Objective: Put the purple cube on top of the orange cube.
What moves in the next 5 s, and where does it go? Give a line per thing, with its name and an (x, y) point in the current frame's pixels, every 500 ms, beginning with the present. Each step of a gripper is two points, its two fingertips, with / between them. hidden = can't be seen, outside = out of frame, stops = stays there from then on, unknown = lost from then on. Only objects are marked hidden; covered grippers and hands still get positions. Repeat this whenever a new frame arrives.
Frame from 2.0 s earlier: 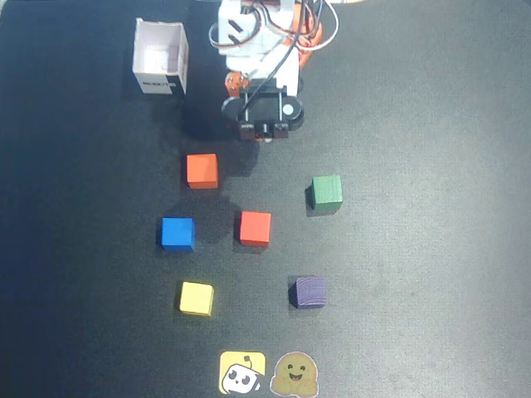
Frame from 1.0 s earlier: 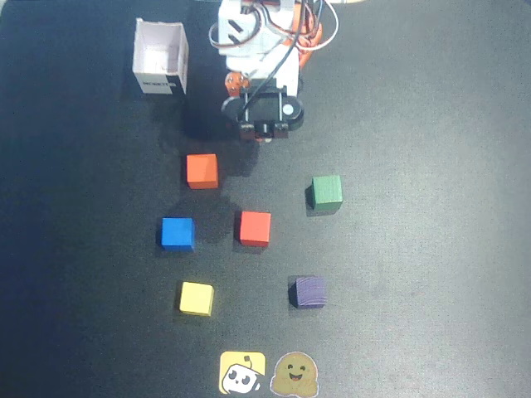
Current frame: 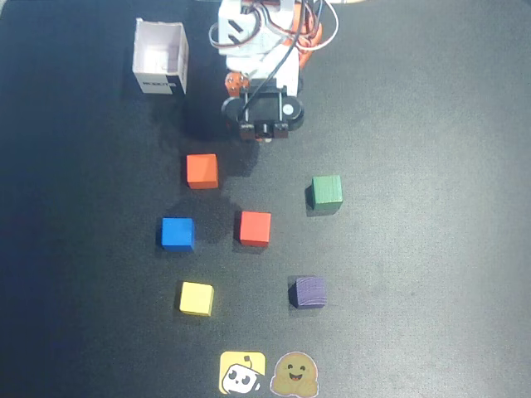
gripper: (263, 137)/(262, 137) (263, 137)/(262, 137) (263, 137)/(262, 137) (263, 137)/(262, 137) (263, 137)/(262, 137) (262, 140)/(262, 140) (242, 165)/(235, 164) (259, 215)/(246, 214) (309, 260)/(286, 260) (323, 277)/(294, 277) (327, 289)/(298, 289)

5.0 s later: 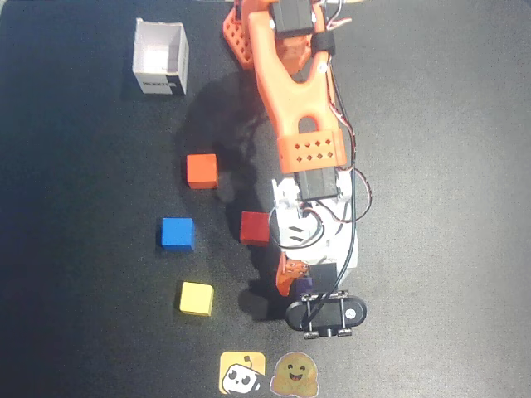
purple cube: (310, 292) (310, 292) (312, 292) (284, 255) (248, 208) (225, 187) (206, 172) (191, 160) (192, 163) (196, 164) (199, 163)
gripper: (327, 289)/(298, 289) (330, 293)/(303, 293) (329, 293)/(312, 293) (316, 271)/(299, 270) (273, 219)/(256, 215) (220, 172)/(204, 167) (207, 156)/(191, 149) (207, 162)/(191, 155) (207, 168)/(191, 162) (211, 168)/(196, 162) (215, 168)/(191, 158)

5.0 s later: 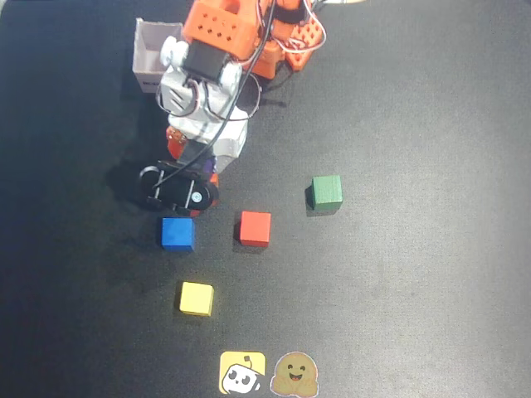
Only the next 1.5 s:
gripper: (215, 168)/(191, 158) (212, 163)/(183, 152) (250, 136)/(242, 135) (263, 145)/(263, 145)

